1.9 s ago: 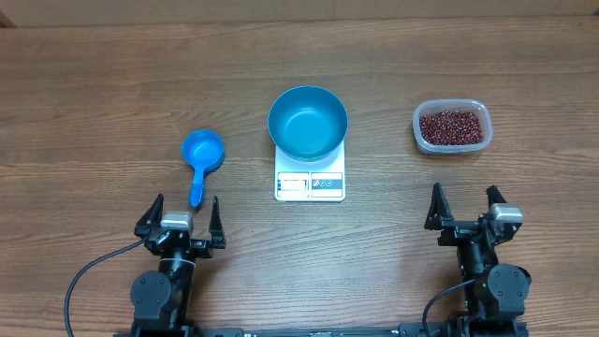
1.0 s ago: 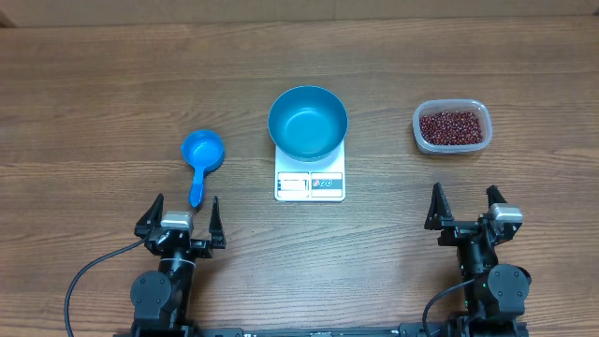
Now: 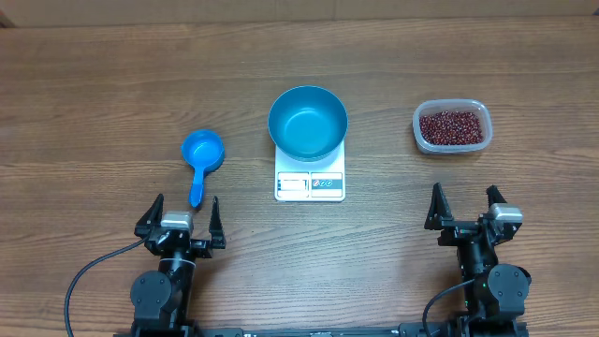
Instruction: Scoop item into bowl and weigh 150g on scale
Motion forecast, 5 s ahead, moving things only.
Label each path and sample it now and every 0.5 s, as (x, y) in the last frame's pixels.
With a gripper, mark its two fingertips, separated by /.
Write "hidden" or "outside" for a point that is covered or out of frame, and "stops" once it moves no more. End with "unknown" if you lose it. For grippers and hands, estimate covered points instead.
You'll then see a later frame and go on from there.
robot's left gripper: (164, 196)/(215, 199) (164, 196)/(215, 199) (164, 196)/(215, 199) (164, 196)/(215, 199) (164, 196)/(215, 199) (166, 196)/(217, 199) (164, 197)/(216, 203) (162, 181)/(215, 186) (172, 174)/(220, 178) (174, 182)/(222, 183) (148, 160)/(195, 150)

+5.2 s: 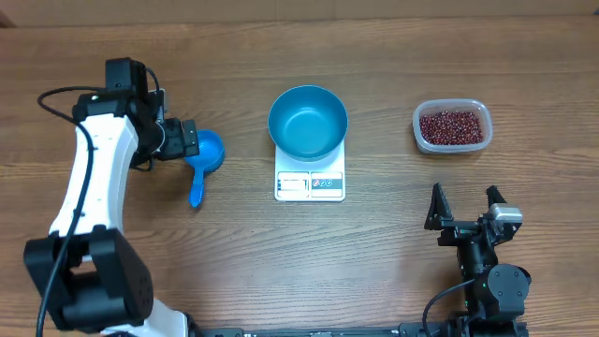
blue measuring scoop: (201, 162) (201, 162) (201, 162) (201, 162) (201, 162) (199, 162) (196, 163) (200, 165) (203, 168) (219, 173) (274, 181)
robot's left gripper: (150, 157)/(195, 148) (159, 160)/(201, 151) (163, 160)/(203, 151) (162, 156)/(203, 147) (161, 161)/(202, 152) (164, 162)/(200, 155) (182, 157)/(182, 157) (179, 160)/(180, 160) (172, 125)/(173, 124) (197, 181)/(198, 181) (248, 189)/(248, 189)

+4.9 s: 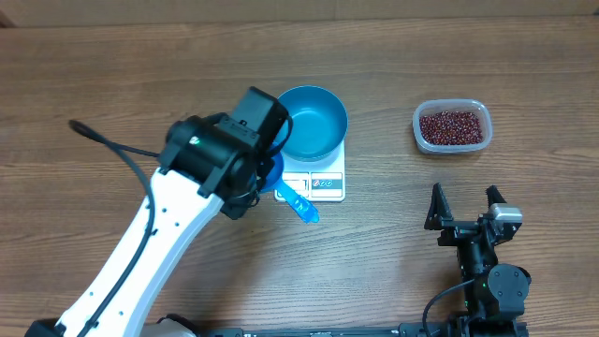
blue measuring scoop: (272, 182) (283, 180) (283, 180) (284, 179) (288, 168) (299, 152) (310, 141) (317, 135) (320, 134) (318, 131) (316, 122)
robot's left gripper: (244, 187)/(244, 187) (255, 188)/(255, 188) (255, 187)/(256, 187) (256, 188)/(256, 187) (264, 186)/(264, 185) (279, 166)/(279, 165) (295, 156)/(295, 155) (306, 159)/(306, 158) (310, 161)/(310, 161) (308, 157)/(308, 157) (305, 144)/(305, 144)
robot's right gripper: (439, 186)/(488, 188) (440, 184)/(490, 186) (436, 200)/(487, 185) (389, 189)/(417, 179) (376, 161)/(389, 183) (377, 151)/(388, 172) (362, 132)/(374, 150) (341, 130)/(358, 143) (338, 129)/(350, 139) (337, 128)/(346, 134) (338, 122)/(344, 125)

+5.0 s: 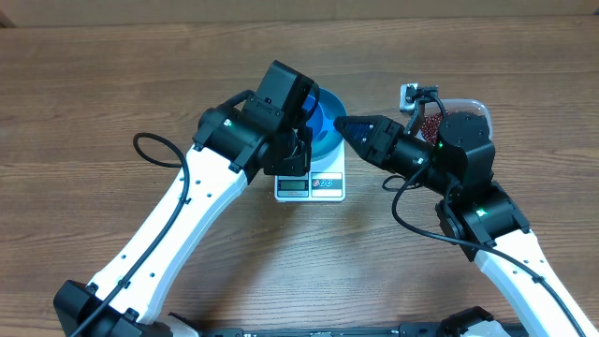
blue measuring scoop: (316, 122) (316, 121) (316, 121) (317, 121) (319, 122) (320, 122) (322, 123) (321, 124) (324, 123) (336, 121) (370, 128)
robot's left gripper: (305, 144)/(305, 144) (306, 145)/(307, 144) (308, 145)/(308, 145) (310, 149)/(310, 149) (311, 147)/(311, 147) (314, 148)/(314, 147) (314, 148)/(314, 147) (314, 174)/(315, 121) (318, 167)/(323, 113) (314, 164)/(326, 110) (280, 146)/(307, 98)
robot's right gripper: (338, 122)/(344, 125) (342, 123)/(343, 123) (341, 120)/(343, 121) (342, 118)/(344, 119) (343, 116)/(345, 118) (345, 118)/(345, 118) (345, 118)/(345, 118) (343, 119)/(343, 119) (346, 120)/(346, 120) (357, 116)/(357, 116) (388, 116)/(388, 117)

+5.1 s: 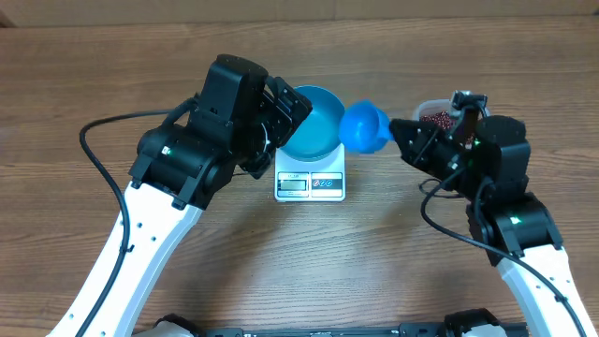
blue measuring scoop: (376, 129) (413, 144) (449, 164) (469, 165) (461, 156) (460, 155) (460, 153) (457, 149) (456, 149) (453, 148) (450, 147)
robot's left gripper: (274, 145)/(306, 102) (249, 143)/(293, 113) (242, 137)/(296, 132) (258, 134)/(297, 141) (301, 154)/(302, 154) (329, 166)/(329, 166) (343, 173)/(343, 173) (332, 196)/(332, 196) (335, 191)/(335, 191) (328, 182)/(328, 182) (322, 182)/(322, 182)
robot's right gripper: (395, 125)/(395, 125) (429, 133)/(429, 133) (459, 153)/(459, 153) (473, 152)/(473, 152) (464, 142)/(464, 142) (463, 141)/(463, 141) (463, 141)/(463, 141) (460, 137)/(461, 137) (460, 137)/(460, 137) (457, 134)/(457, 134) (454, 133)/(454, 133)

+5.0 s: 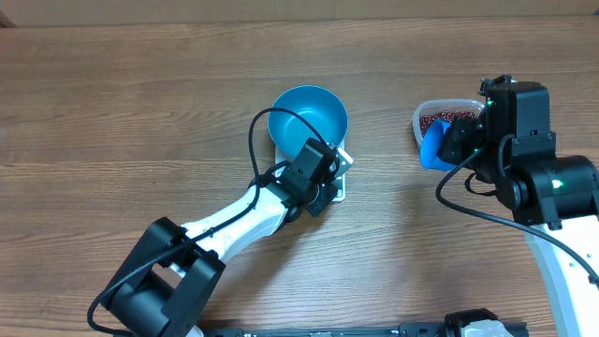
robot's left gripper: (322, 182)/(322, 182) (320, 181)/(320, 181) (320, 181)/(320, 181) (319, 181)/(319, 181) (318, 181)/(318, 181) (318, 181)/(318, 181) (319, 181)/(319, 181) (319, 180)/(319, 180) (316, 182)/(316, 182) (289, 174)/(323, 206) (278, 173)/(315, 205)

